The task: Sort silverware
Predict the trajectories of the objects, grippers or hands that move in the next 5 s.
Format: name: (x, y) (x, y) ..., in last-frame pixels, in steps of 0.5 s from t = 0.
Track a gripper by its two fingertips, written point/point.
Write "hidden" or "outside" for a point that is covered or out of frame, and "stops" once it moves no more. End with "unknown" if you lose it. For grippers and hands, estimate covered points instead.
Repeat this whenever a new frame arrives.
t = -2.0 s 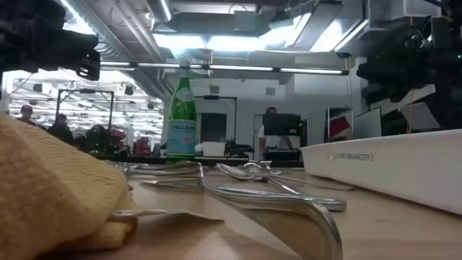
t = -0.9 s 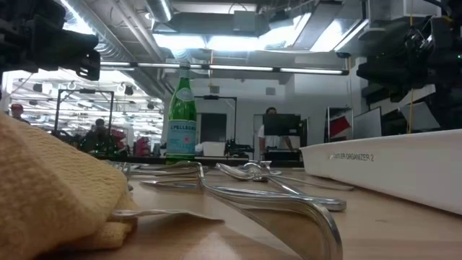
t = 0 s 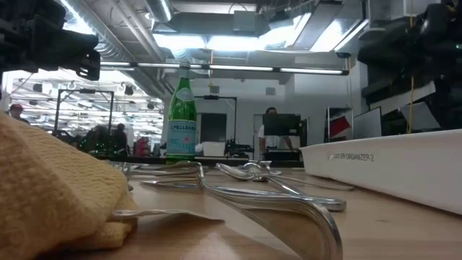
robot's left gripper: (95, 43)/(95, 43) (95, 43)/(95, 43) (95, 43)/(95, 43) (96, 31)/(96, 31) (96, 33)/(96, 33) (96, 33)/(96, 33) (96, 41)/(96, 41) (102, 45)/(102, 45) (104, 50)/(104, 50) stops
robot's right gripper: (359, 52)/(358, 57) (368, 32)/(369, 37) (346, 41)/(349, 45) (328, 85)/(332, 88) (305, 118)/(310, 120) (305, 138)/(315, 142) (320, 154)/(332, 157) (323, 167)/(336, 170) (325, 169)/(338, 172) (331, 171)/(335, 172) (330, 170)/(334, 170)

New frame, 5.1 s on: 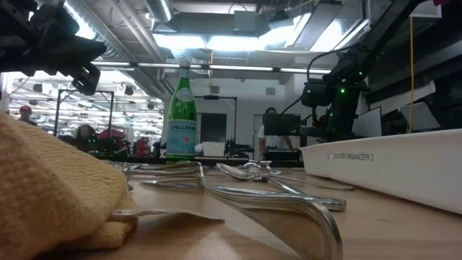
silver table knife: hidden hidden (358, 109) (399, 96) (406, 98) hidden hidden hidden hidden hidden hidden
robot's left gripper: (104, 51)/(104, 51) (104, 51)/(104, 51) (104, 50)/(104, 50) (104, 50)/(104, 50) (104, 50)/(104, 50) (104, 51)/(104, 51) (104, 49)/(104, 49) (103, 19)/(103, 19) (118, 12)/(118, 12) (102, 78)/(102, 78) (97, 121)/(96, 120)
robot's right gripper: (328, 167)/(332, 168) (310, 138)/(313, 139) (344, 120)/(348, 121) (403, 106)/(408, 106) (398, 106)/(407, 107) (384, 161)/(393, 161) (383, 168)/(406, 168) (362, 127)/(382, 130) (317, 73)/(330, 76) (293, 52)/(301, 56) (286, 55)/(293, 58)

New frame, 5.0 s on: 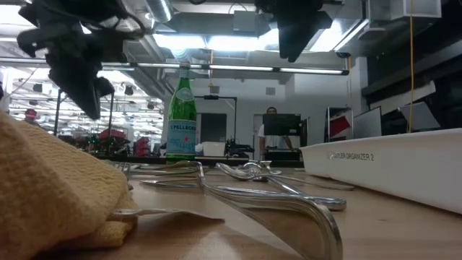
silver spoon: hidden hidden hidden hidden hidden hidden hidden (108, 145) (196, 74) (201, 58) (206, 43)
robot's left gripper: (97, 121)/(96, 120) (96, 141)/(91, 139) (105, 135)/(98, 133) (110, 135)/(101, 135) (80, 144)/(67, 144) (81, 163)/(67, 164) (76, 169)/(74, 169) (114, 141)/(113, 141) (200, 78)/(200, 78) (199, 72)/(199, 73) (206, 57)/(206, 57)
robot's right gripper: (286, 55)/(293, 58) (285, 55)/(291, 58) (289, 51)/(293, 57) (290, 52)/(293, 57) (289, 52)/(293, 57) (288, 51)/(291, 57) (284, 50)/(287, 56) (278, 49)/(284, 55) (241, 32)/(250, 43) (210, 8)/(220, 25) (208, 12)/(218, 28)

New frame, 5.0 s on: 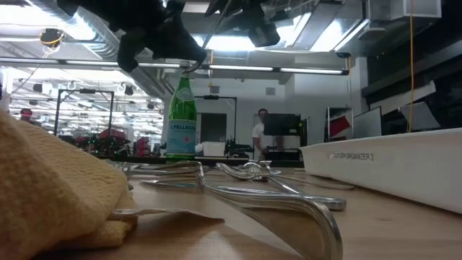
silver spoon: (206, 43) (210, 38) (212, 39) (218, 48) (265, 76) (306, 52) (352, 56) (417, 113) hidden hidden hidden
robot's left gripper: (206, 57)/(206, 57) (209, 50)/(209, 50) (209, 50)/(208, 51) (210, 48)/(208, 52) (210, 49)/(208, 53) (208, 58)/(208, 62) (207, 65)/(207, 68) (207, 65)/(208, 66) (188, 75)/(192, 73) (142, 113)/(150, 110) (131, 148)/(139, 145)
robot's right gripper: (208, 12)/(218, 28) (208, 11)/(218, 27) (217, 22)/(218, 23) (227, 35)/(227, 35) (290, 59)/(290, 60) (340, 36)/(340, 36) (428, 28)/(429, 28) outside outside outside outside

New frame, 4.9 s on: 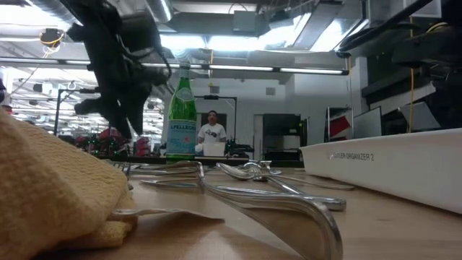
robot's left gripper: (131, 140)/(140, 137) (130, 164)/(139, 162) (131, 173)/(141, 172) (133, 175)/(134, 175) (132, 174)/(135, 174) (140, 161)/(141, 161) (145, 159)/(149, 158) (143, 164)/(150, 163) (134, 176)/(141, 177) (126, 178)/(128, 179) (132, 173)/(133, 173)
robot's right gripper: outside outside outside outside outside (431, 90)/(451, 94) (426, 89)/(445, 93) (408, 58)/(424, 64) (383, 34)/(396, 41) (366, 44)/(378, 50) (356, 56)/(367, 60)

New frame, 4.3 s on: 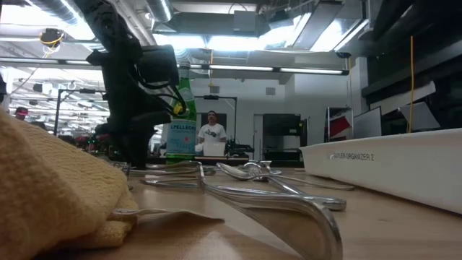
silver table knife: (146, 167) (147, 165) (149, 163) (150, 162) (184, 145) (214, 112) (235, 84) (240, 70) (241, 66) (242, 62) (244, 58)
robot's left gripper: (126, 178)/(131, 179) (127, 178)/(128, 179) (142, 165)/(144, 165) (155, 162)/(158, 161) (191, 145)/(193, 143) (222, 113)/(224, 110) (238, 88)/(240, 83) (246, 71)/(247, 65) (249, 58)/(251, 53) stops
robot's right gripper: (373, 39)/(386, 46) (359, 51)/(370, 55) (353, 60)/(363, 62) (348, 59)/(358, 61) (339, 55)/(350, 58) (318, 61)/(329, 65) (291, 52)/(302, 59) (278, 43)/(288, 51) (276, 41)/(286, 49) (274, 41)/(284, 49) (273, 49)/(282, 56)

